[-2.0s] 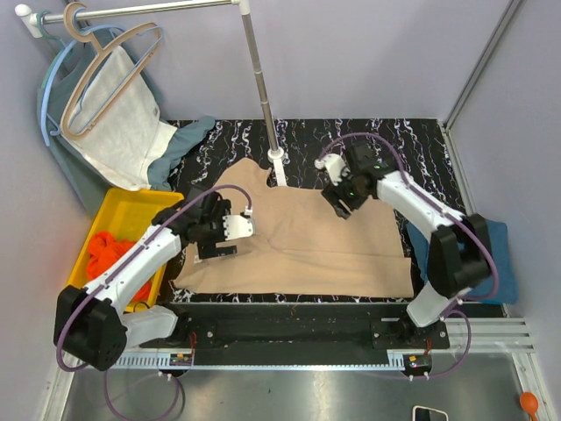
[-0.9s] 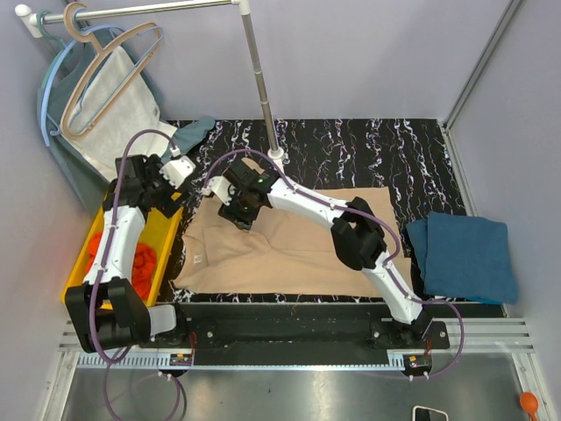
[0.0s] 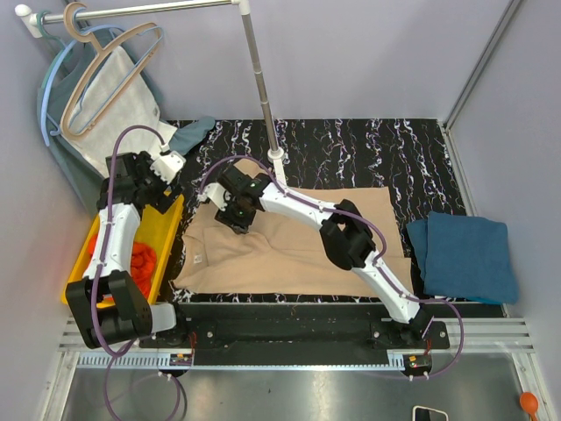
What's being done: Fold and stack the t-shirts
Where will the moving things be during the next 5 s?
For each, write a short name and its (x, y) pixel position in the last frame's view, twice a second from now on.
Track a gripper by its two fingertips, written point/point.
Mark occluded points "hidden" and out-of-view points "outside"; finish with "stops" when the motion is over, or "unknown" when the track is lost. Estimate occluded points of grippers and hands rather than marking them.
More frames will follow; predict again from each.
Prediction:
robot's left gripper: (147, 176)/(171, 197) (146, 177)/(170, 197) (147, 179)/(171, 199) (149, 182)/(173, 203) (150, 184)/(173, 204) (152, 186)/(174, 206) (153, 189)/(175, 209) stops
robot's right gripper: (238, 234)/(242, 223) (241, 230)/(241, 230) (244, 229)/(244, 229) (249, 228)/(249, 228) (240, 214)/(240, 214) (246, 217)/(246, 217) (255, 222)/(255, 222) (256, 218)/(256, 218) (261, 220)/(261, 220) (264, 222)/(266, 215) (246, 209)/(250, 198)

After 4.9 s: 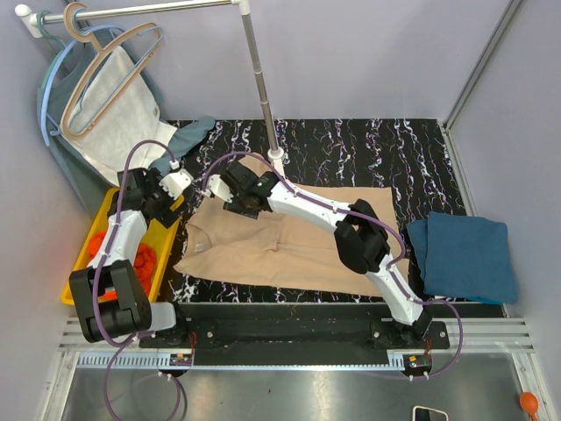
robot's left gripper: (155, 192)/(176, 213) (153, 190)/(176, 208) (145, 186)/(169, 202) (142, 186)/(166, 202) (140, 185)/(165, 201) (139, 184)/(164, 200) (140, 186)/(165, 202) stops
robot's right gripper: (251, 212)/(255, 199) (242, 215)/(244, 207) (237, 216)/(240, 208) (238, 221)/(241, 212) (239, 218)/(239, 216) (239, 216)/(239, 216) (236, 206)/(236, 206) (237, 202)/(237, 202) (240, 197)/(240, 197) (241, 193)/(241, 193) (240, 202)/(247, 183)

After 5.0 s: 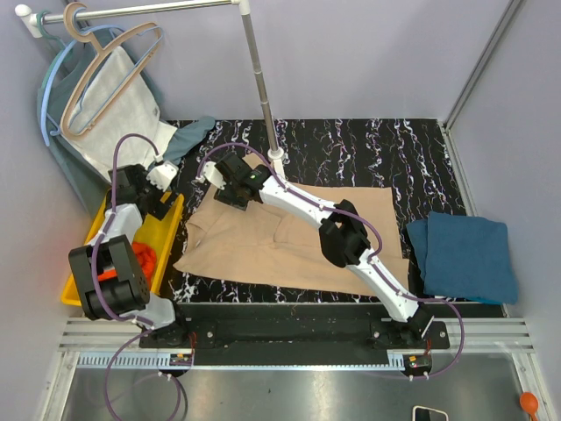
robot's left gripper: (141, 188)/(165, 205) (174, 182)/(196, 202) (204, 153)/(224, 172) (210, 155)/(228, 173) (229, 149)/(243, 167) (245, 149)/(254, 169) (251, 157)/(254, 165) (255, 164)/(255, 165) (249, 169)/(249, 169) (247, 172)/(247, 172) (245, 171)/(245, 171)
robot's right gripper: (240, 202)/(247, 183) (270, 195)/(282, 171) (355, 190)/(375, 172) (376, 194)/(397, 180) (373, 196)/(393, 184) (372, 202)/(392, 190) (372, 202)/(391, 190) (374, 200)/(392, 188) (382, 194)/(402, 185) (381, 189)/(393, 184) (384, 186)/(384, 186)

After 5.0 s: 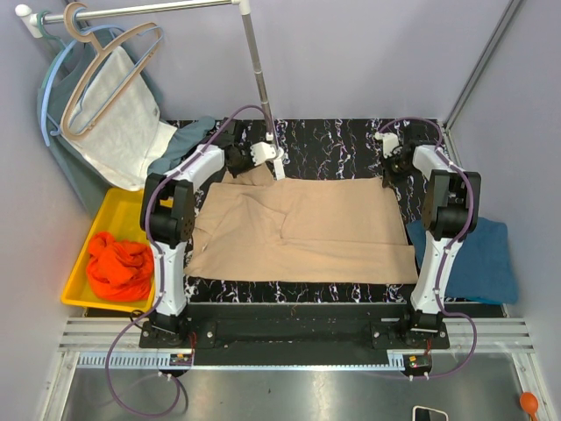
tan t-shirt: (296, 231) (296, 229) (296, 229) (298, 237) (300, 244) (302, 248) stops
robot's left gripper: (245, 171)/(245, 171) (249, 166)/(249, 166) (239, 162)/(239, 162) (237, 183)/(237, 183) (231, 211)/(231, 211) (225, 227)/(225, 227) (223, 236)/(223, 236) (224, 245)/(224, 245) (225, 249)/(225, 249) (226, 251)/(226, 252) (221, 251)/(222, 252)
robot's right gripper: (384, 186)/(384, 186) (387, 192)/(387, 192) (392, 191)/(392, 191) (394, 210)/(394, 210) (395, 221)/(395, 221) (398, 223)/(398, 223) (398, 226)/(398, 226) (395, 236)/(403, 231) (395, 238)/(406, 232) (391, 235)/(403, 228) (385, 232)/(395, 227)

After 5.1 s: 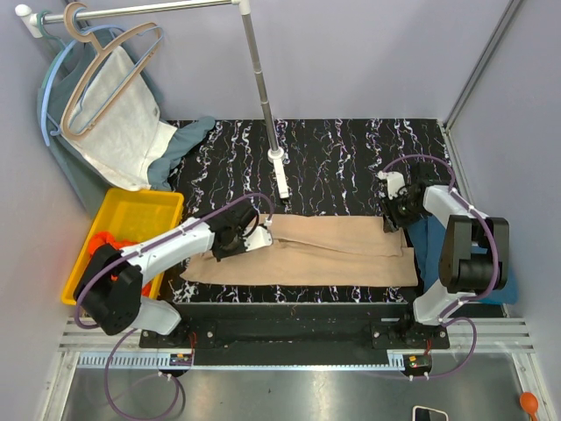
tan t-shirt: (300, 251) (298, 251) (298, 251) (297, 251) (297, 251) (297, 251) (297, 251) (297, 251) (298, 251) (301, 252) (312, 257)
robot's left gripper: (221, 251)/(221, 252) (224, 265)/(224, 267) (232, 239)/(233, 264) (238, 215)/(243, 240) (242, 233)/(242, 233) (247, 250)/(247, 250) (247, 263)/(247, 271) (241, 227)/(245, 259) (223, 227)/(229, 255) (224, 226)/(230, 254) (232, 222)/(234, 250)
robot's right gripper: (385, 231)/(395, 226) (385, 229)/(395, 224) (385, 229)/(395, 224) (385, 231)/(396, 226) (386, 232)/(396, 227) (386, 231)/(396, 226) (388, 230)/(398, 225) (387, 231)/(398, 225) (371, 233)/(387, 220) (368, 239)/(382, 225) (376, 258)/(390, 242)

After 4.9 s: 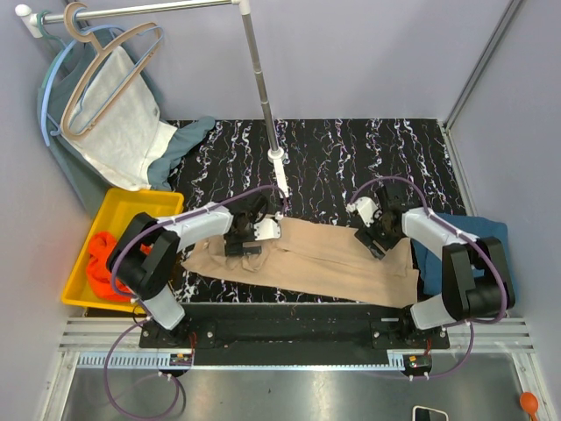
tan t-shirt: (309, 257) (328, 256) (347, 259) (358, 257) (364, 242) (358, 223) (345, 206) (342, 207) (339, 211) stops
robot's left gripper: (231, 223)/(233, 251) (255, 211)/(254, 238) (295, 202)/(290, 229) (319, 190)/(315, 217) (342, 169)/(337, 195) (329, 146)/(326, 172) (298, 126)/(296, 150) (314, 127)/(308, 149) (319, 125)/(312, 145) (313, 127)/(309, 148) (308, 126)/(306, 149)
robot's right gripper: (375, 255)/(388, 240) (380, 270)/(393, 253) (378, 271)/(390, 254) (376, 273)/(388, 255) (374, 273)/(385, 256) (367, 261)/(379, 245) (356, 248)/(368, 233) (348, 253)/(358, 236) (345, 262)/(354, 245) (345, 262)/(353, 243) (355, 261)/(362, 240)

